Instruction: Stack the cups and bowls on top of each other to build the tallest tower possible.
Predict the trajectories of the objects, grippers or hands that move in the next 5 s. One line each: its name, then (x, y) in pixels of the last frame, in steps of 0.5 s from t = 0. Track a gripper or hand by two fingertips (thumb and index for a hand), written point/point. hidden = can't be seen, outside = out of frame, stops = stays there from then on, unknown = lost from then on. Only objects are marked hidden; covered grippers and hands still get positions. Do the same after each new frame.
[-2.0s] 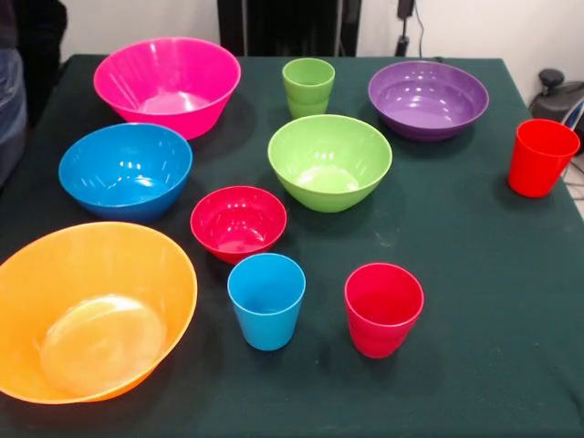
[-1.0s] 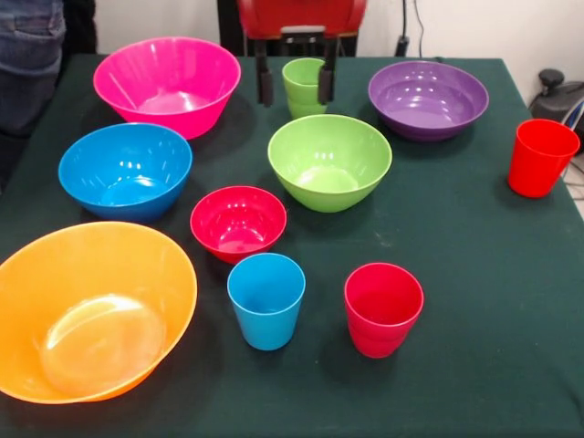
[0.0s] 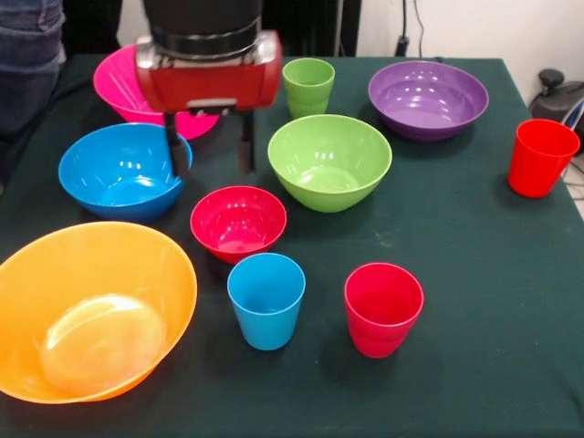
human hand: outside outside (42, 46)/(48, 60) (47, 11)/(55, 27) (44, 11)/(52, 26) (26, 7)/(32, 23) (7, 35)/(13, 41) outside outside outside outside
gripper: (233, 181)/(185, 184) (195, 189)/(146, 196) (191, 186)/(139, 196) (201, 193)/(148, 205) (218, 221)/(170, 238) (195, 242)/(152, 261) (180, 255)/(141, 273) (201, 255)/(166, 274) (212, 253)/(179, 272) (208, 253)/(175, 272) (201, 253)/(168, 271)

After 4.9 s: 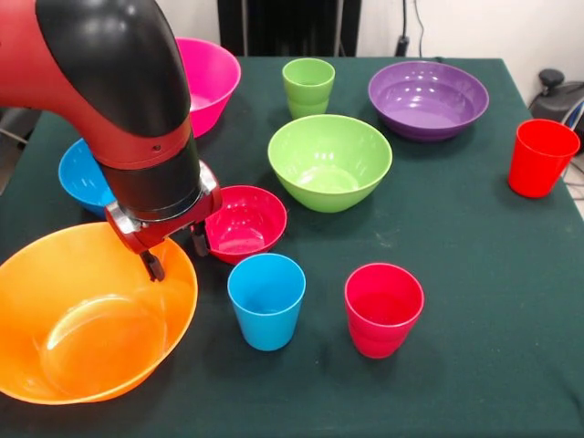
large orange bowl: (89, 312) (89, 312) (89, 314) (83, 313) (78, 279) (84, 247) (178, 206) (275, 168) (325, 128) (352, 77) (381, 60)
gripper: (203, 253)/(170, 271) (194, 256)/(161, 274) (179, 269)/(145, 286) (174, 275)/(162, 281) (161, 236)/(161, 236) (164, 204)/(164, 204) (258, 160)/(258, 160) (343, 141)/(343, 141) (387, 112)/(387, 112) (405, 54)/(405, 54) (421, 41)/(421, 41)

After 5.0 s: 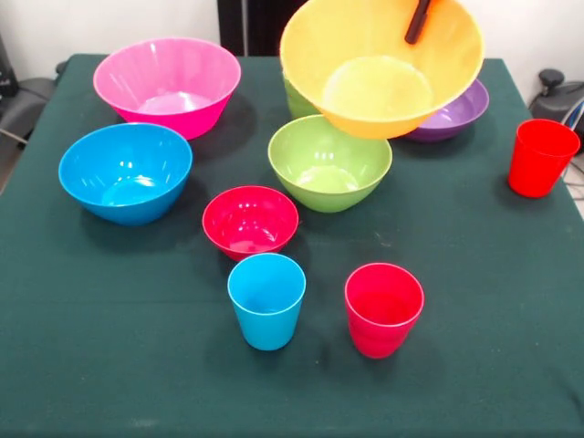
large orange bowl: (381, 60) (357, 68) (333, 84) (312, 93) (300, 93) (308, 89) (320, 82) (348, 90) (340, 101) (338, 114) (318, 120)
green bowl: (329, 162) (328, 160) (322, 150) (314, 142) (308, 141) (316, 152) (325, 162) stops
green cup: (308, 89) (308, 89) hidden hidden hidden hidden hidden (262, 66) (254, 68) (247, 73) (246, 74)
gripper: (421, 40)/(421, 40) (397, 55)/(397, 55) (378, 80)/(378, 80) (370, 93)/(370, 93) (348, 90)/(348, 90) (355, 85)/(355, 85) (374, 76)/(374, 76) (391, 80)/(391, 80) (394, 92)/(394, 92) (376, 103)/(376, 103) (359, 110)/(359, 110)

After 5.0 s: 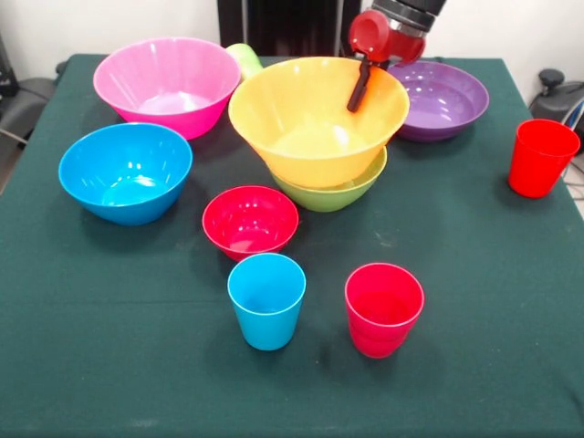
large orange bowl: (318, 120) (320, 127) (321, 129) (322, 131) (321, 134) (321, 136) (321, 136) (321, 136) (321, 136) (327, 134) (337, 130)
gripper: (359, 110)/(359, 110) (352, 114)/(352, 114) (351, 117)/(351, 117) (356, 119)/(356, 119) (363, 123)/(363, 123) (371, 125)/(364, 124) (381, 125)/(359, 124) (380, 122)/(358, 121) (394, 113)/(366, 113) (420, 112)/(391, 115) (438, 96)/(409, 101)

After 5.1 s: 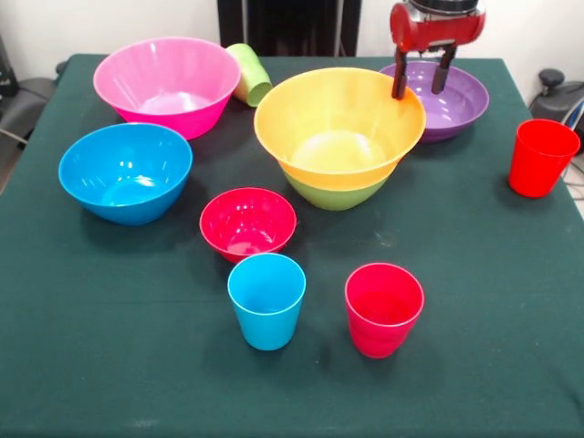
gripper: (437, 90)/(408, 94) (429, 73)/(399, 77) (402, 73)/(371, 75) (362, 80)/(329, 81) (354, 103)/(322, 105) (373, 118)/(343, 121) (372, 135)/(344, 139) (359, 150)/(330, 154) (360, 152)/(331, 156) stops

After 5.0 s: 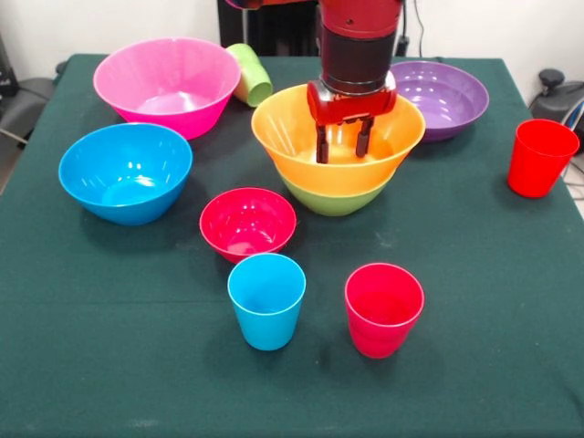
large orange bowl: (338, 139) (339, 146) (342, 159) (350, 178) (360, 198) (368, 211) (373, 208) (377, 204) stops
green bowl: (336, 170) (337, 177) (339, 190) (347, 210) (356, 230) (362, 243) (366, 240) (370, 236) stops
crimson ribbed cup: (383, 309) (383, 309) (383, 309) (383, 309) (384, 311) (389, 325) stops
gripper: (360, 155)/(332, 161) (362, 163)/(333, 169) (365, 174)/(336, 180) (374, 194)/(344, 202) (383, 213)/(352, 221) (391, 226)/(359, 234) (387, 215)/(355, 222) (379, 174)/(347, 180) (424, 164)/(387, 172) (430, 160)/(388, 171) (348, 173)/(307, 183)

